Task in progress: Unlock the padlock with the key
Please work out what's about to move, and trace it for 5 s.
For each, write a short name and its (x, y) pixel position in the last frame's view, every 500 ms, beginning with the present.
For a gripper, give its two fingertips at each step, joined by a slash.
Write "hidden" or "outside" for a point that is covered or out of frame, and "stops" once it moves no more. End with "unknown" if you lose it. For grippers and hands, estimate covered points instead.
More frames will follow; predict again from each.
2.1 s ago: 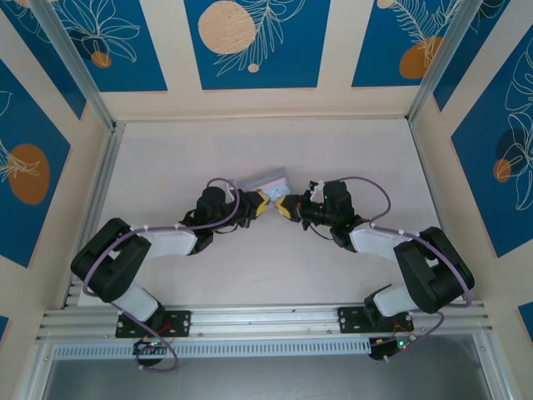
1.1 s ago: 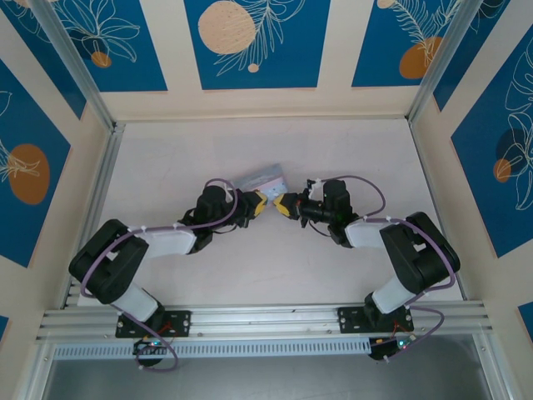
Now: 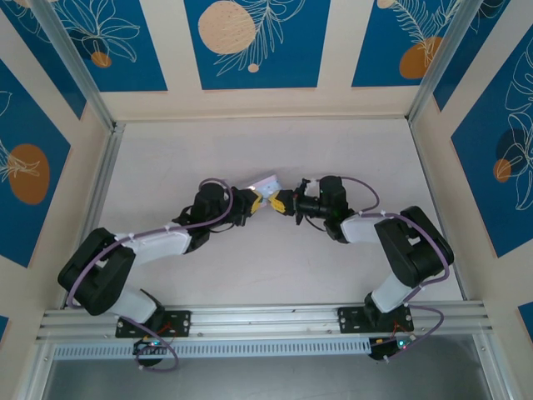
light blue tin box: (256, 192) (253, 188) (251, 185) (249, 181) (250, 181) (256, 185) (262, 189) (265, 190) (267, 190) stops
small blue padlock: (261, 200) (259, 197) (257, 195) (255, 193) (256, 194) (263, 201) (266, 206) (268, 207) stops
small metal key: (268, 199) (265, 196) (263, 193) (261, 191) (262, 193) (269, 202) (272, 210) (274, 213) hidden hidden hidden
robot's left gripper: (261, 199)/(261, 198) (259, 196)/(259, 195) (257, 194)/(257, 193) (256, 191)/(256, 190) (257, 192)/(257, 191) (264, 201)/(264, 200) (266, 208)/(266, 207) (267, 207)/(267, 206) (270, 207)/(271, 206) stops
robot's right gripper: (270, 199)/(270, 199) (265, 195)/(265, 195) (262, 193)/(262, 193) (259, 189)/(259, 189) (259, 190)/(259, 190) (261, 187)/(265, 202) (268, 206)/(278, 219) (276, 216)/(285, 218) (278, 213)/(288, 209) (275, 215)/(283, 210) (275, 214)/(283, 209)

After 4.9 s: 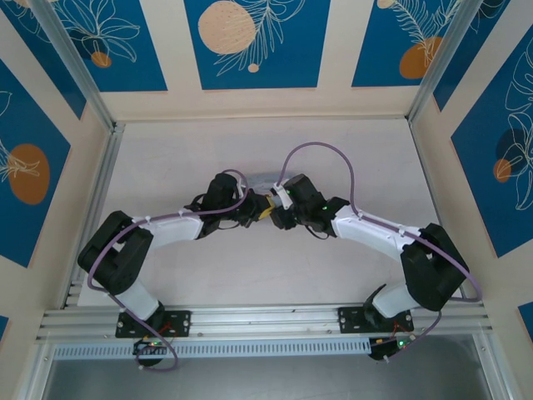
small blue padlock: (272, 208) (272, 208) (273, 210) (274, 217) (274, 219) (274, 219) (274, 217) (273, 214) stops
robot's left gripper: (272, 207)/(272, 206) (271, 207)/(272, 206) (271, 209)/(272, 208) (268, 219)/(273, 213) (257, 226)/(272, 213) (232, 221)/(253, 211) (217, 208)/(241, 199) (221, 209)/(245, 199) (225, 213)/(248, 201) (229, 210)/(252, 199) (230, 211)/(253, 200)
robot's right gripper: (275, 215)/(284, 209) (276, 213)/(279, 211) (271, 214)/(285, 206) (285, 217)/(304, 217) (279, 221)/(300, 228) (275, 215)/(295, 228) (274, 195)/(292, 210) (277, 186)/(291, 200) (283, 206)/(292, 210) (273, 219)/(283, 220) (272, 214)/(281, 215)

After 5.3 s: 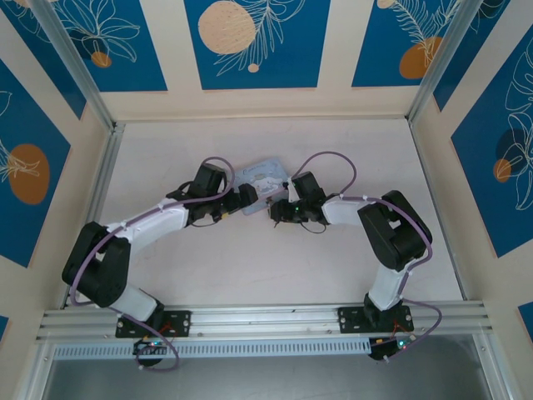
small blue padlock: (272, 211) (271, 210) (271, 207) (269, 204) hidden hidden hidden (279, 201) stops
small metal key: (277, 223) (275, 222) (273, 219) (272, 213) hidden hidden hidden (277, 208) stops
robot's left gripper: (231, 209)/(254, 198) (232, 210)/(254, 198) (228, 208)/(251, 197) (215, 196)/(243, 189) (216, 199)/(244, 193) (219, 199)/(246, 193) stops
robot's right gripper: (272, 214)/(280, 214) (270, 214)/(276, 215) (273, 214)/(274, 214) (276, 213)/(276, 213) (268, 208)/(276, 212) (265, 205)/(273, 210) (271, 207)/(276, 209) (278, 206)/(280, 207) (288, 206)/(296, 211) (282, 203)/(294, 208) (274, 198)/(284, 201)

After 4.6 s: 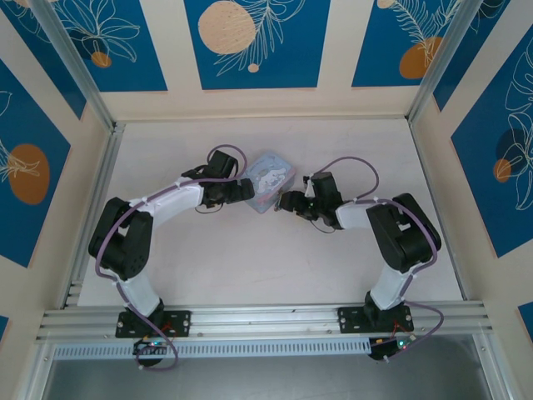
robot's right gripper: (281, 202)/(292, 207) (273, 199)/(283, 201) (273, 204)/(281, 207) (276, 204)/(287, 208) (274, 203)/(286, 207) (273, 199)/(283, 203) (279, 200)/(286, 202) (280, 200)/(284, 201) (285, 202)/(285, 202) (282, 196)/(293, 201) (277, 194)/(289, 199)

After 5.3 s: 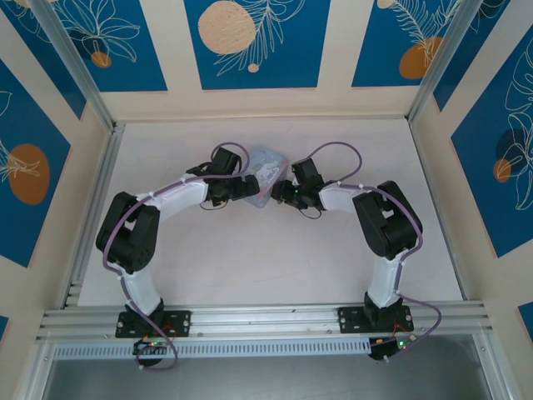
robot's right gripper: (275, 194)/(287, 198) (278, 195)/(288, 198) (281, 196)/(285, 197) (282, 196)/(282, 196) (286, 190)/(286, 190) (281, 185)/(289, 189) (279, 187)/(288, 189) (278, 189)/(287, 191) (279, 190)/(285, 190) (283, 192)/(285, 193) (283, 188)/(285, 189)

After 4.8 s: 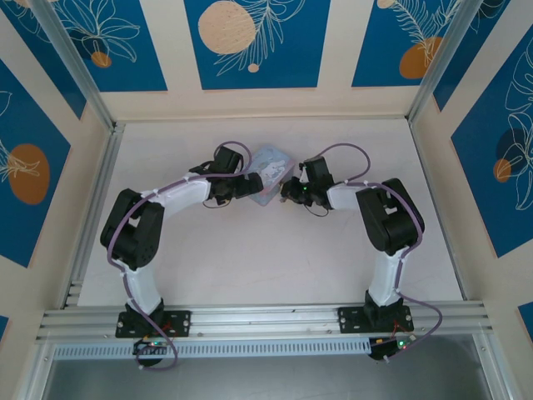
small blue padlock: (283, 189) (285, 188) (300, 197) (316, 207) (322, 211) (322, 212) (322, 213) (324, 215) (328, 217) stops
small metal key: (283, 199) (284, 195) (298, 203) (311, 212) (317, 215) (317, 216) (317, 217) (318, 219) (320, 221) stops
robot's left gripper: (233, 197)/(258, 188) (237, 196)/(261, 187) (238, 196)/(262, 187) (237, 196)/(261, 187) (224, 188)/(250, 179) (180, 180)/(211, 174) (147, 180)/(181, 174) (148, 182)/(182, 174) (151, 183)/(184, 174) (145, 193)/(177, 186) (152, 192)/(182, 192)
robot's right gripper: (283, 191)/(285, 192) (285, 183)/(287, 185) (298, 172)/(299, 173) (316, 199)/(318, 200) (328, 206)/(339, 220) (342, 172)/(364, 191) (325, 170)/(347, 185) (295, 187)/(317, 200) (320, 202)/(341, 217) (360, 174)/(387, 188) (353, 178)/(381, 185)

